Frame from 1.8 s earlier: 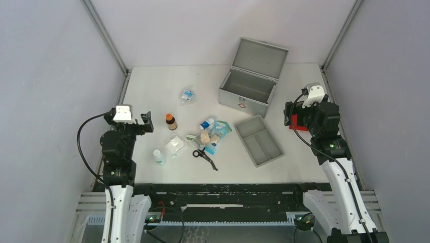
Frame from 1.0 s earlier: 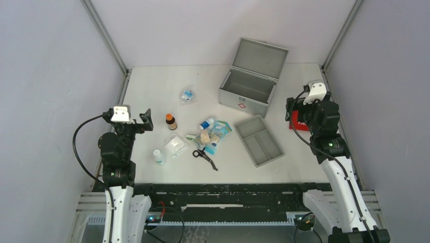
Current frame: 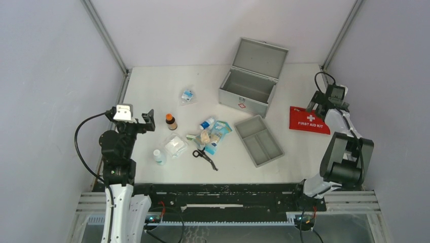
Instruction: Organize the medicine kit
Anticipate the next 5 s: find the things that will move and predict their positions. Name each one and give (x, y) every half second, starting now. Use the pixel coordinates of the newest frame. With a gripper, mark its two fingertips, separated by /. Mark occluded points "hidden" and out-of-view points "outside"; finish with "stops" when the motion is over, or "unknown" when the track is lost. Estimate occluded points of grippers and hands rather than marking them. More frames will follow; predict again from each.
red first aid pouch: (310, 120) (310, 121) (310, 122) (310, 123) (304, 133) (304, 135) (305, 136) (302, 134) (298, 133) stops
robot's right gripper: (312, 111)/(331, 119) (313, 107)/(330, 116) (306, 105)/(324, 112) (302, 113)/(320, 115) (292, 129)/(305, 122) (306, 129)/(324, 129) (304, 131)/(321, 138) (299, 123)/(316, 128) (287, 123)/(304, 122) (291, 132)/(309, 127) (289, 138)/(305, 132)

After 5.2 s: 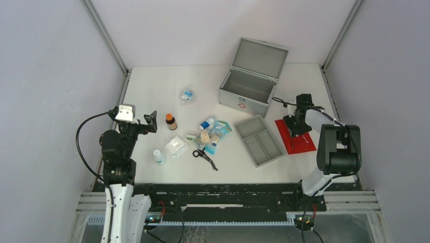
red first aid pouch: (295, 136) (283, 123) (264, 106) (237, 96) (229, 98) (230, 98) (231, 97) (226, 95) (206, 96) (224, 128) (226, 137)
robot's left gripper: (133, 108)/(155, 110) (133, 108)/(155, 110) (142, 108)/(162, 113) (171, 96)/(188, 104) (207, 105)/(220, 113) (216, 107)/(225, 109) (222, 109)/(224, 109) (216, 103)/(216, 103) (204, 108)/(204, 108) (208, 134)/(208, 134) (212, 141)/(212, 141)
robot's right gripper: (293, 137)/(301, 134) (297, 133)/(297, 133) (283, 109)/(284, 109) (242, 98)/(243, 98) (236, 101)/(236, 101) (235, 102)/(235, 101) (239, 100)/(239, 99) (232, 104)/(241, 99) (238, 112)/(250, 92) (239, 127)/(243, 104) (234, 141)/(233, 129)

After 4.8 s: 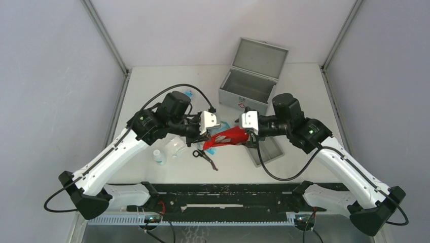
red first aid pouch: (226, 138) (224, 137) (226, 125) (229, 123) (229, 128) (228, 130) (228, 131) (239, 120) (247, 112) stops
robot's left gripper: (212, 140)/(212, 140) (211, 138)/(211, 139) (202, 106)/(209, 121) (214, 116)/(215, 119) (210, 128)/(210, 128) (212, 130)/(212, 130) (212, 126)/(212, 130) (186, 91)/(199, 101) (178, 90)/(193, 94) (180, 91)/(193, 92) (183, 97)/(190, 97)
robot's right gripper: (236, 142)/(235, 122) (232, 134)/(232, 133) (236, 120)/(237, 119) (237, 121)/(237, 121) (232, 136)/(235, 121) (227, 142)/(229, 127) (229, 129)/(229, 128) (245, 112)/(246, 112) (252, 107)/(253, 106) stops

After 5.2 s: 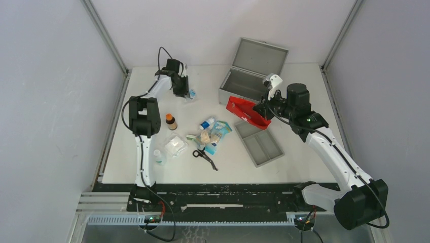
red first aid pouch: (249, 112) (248, 109) (247, 101) (243, 94) (241, 93) (239, 94) (240, 94) (242, 93) (245, 95) (245, 96) (248, 97)
clear bag of blue and white packets: (190, 95) (192, 91) (201, 91) (226, 104) (235, 102) (235, 98) (235, 97) (238, 96) (242, 98) stops
robot's left gripper: (187, 97)/(190, 96) (190, 89)/(190, 89) (199, 95)/(199, 95) (225, 111)/(225, 111) (234, 105)/(234, 105) (235, 105)/(235, 105) (235, 97)/(235, 97) (239, 93)/(241, 92) (240, 96)/(245, 96) (244, 102)/(245, 102) (239, 104)/(245, 108)
robot's right gripper: (253, 107)/(254, 107) (254, 106)/(254, 106) (251, 98)/(251, 98) (248, 90)/(248, 90) (246, 90)/(246, 90) (243, 89)/(244, 89) (239, 92)/(239, 92) (242, 90)/(243, 90) (246, 90)/(246, 90) (244, 93)/(244, 93) (250, 92)/(250, 92)

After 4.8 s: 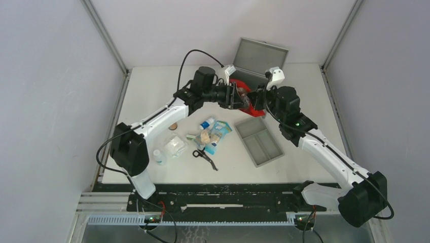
red first aid pouch: (247, 98) (250, 95) (253, 96) (255, 99) (253, 100) (249, 103) (234, 114) (233, 120) stops
clear bag of blue and white packets: (244, 99) (249, 97) (253, 97) (255, 100) (253, 101) (249, 105) (234, 114) (232, 119) hidden hidden hidden
beige bandage roll in clear bag: (204, 138) (204, 138) hidden hidden hidden (214, 138) (236, 125) (235, 125) hidden hidden hidden
robot's left gripper: (242, 105)/(247, 106) (224, 107)/(229, 119) (200, 133)/(205, 146) (202, 138)/(205, 149) (203, 138)/(203, 138) (205, 137)/(205, 137) (221, 129)/(221, 129) (221, 126)/(221, 126) (224, 125)/(224, 125) (223, 121)/(223, 121) (222, 113)/(222, 122)
robot's right gripper: (247, 93)/(248, 93) (254, 91)/(254, 91) (259, 90)/(260, 90) (261, 93)/(261, 93) (260, 94)/(260, 94) (254, 97)/(255, 97) (239, 107)/(239, 107) (232, 113)/(233, 113) stops

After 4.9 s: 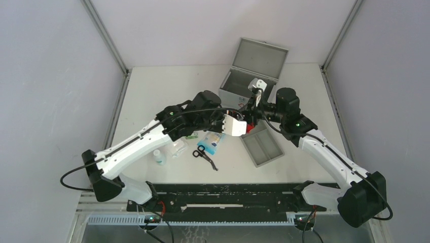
red first aid pouch: (236, 120) (235, 120) (235, 119) (234, 117) (234, 114) (235, 111) (234, 116) (235, 118) (237, 120) (238, 123) (238, 124)
beige bandage roll in clear bag: hidden (239, 126) (241, 126) hidden hidden hidden (232, 119) (233, 119) hidden hidden hidden
robot's left gripper: (222, 115)/(222, 120) (225, 113)/(223, 133) (237, 127)/(234, 144) (241, 122)/(241, 127) (229, 118)/(229, 118) (225, 111)/(225, 111) (224, 117)/(224, 127) (222, 116)/(223, 137) (225, 103)/(228, 125) (219, 93)/(225, 114) (221, 99)/(226, 121)

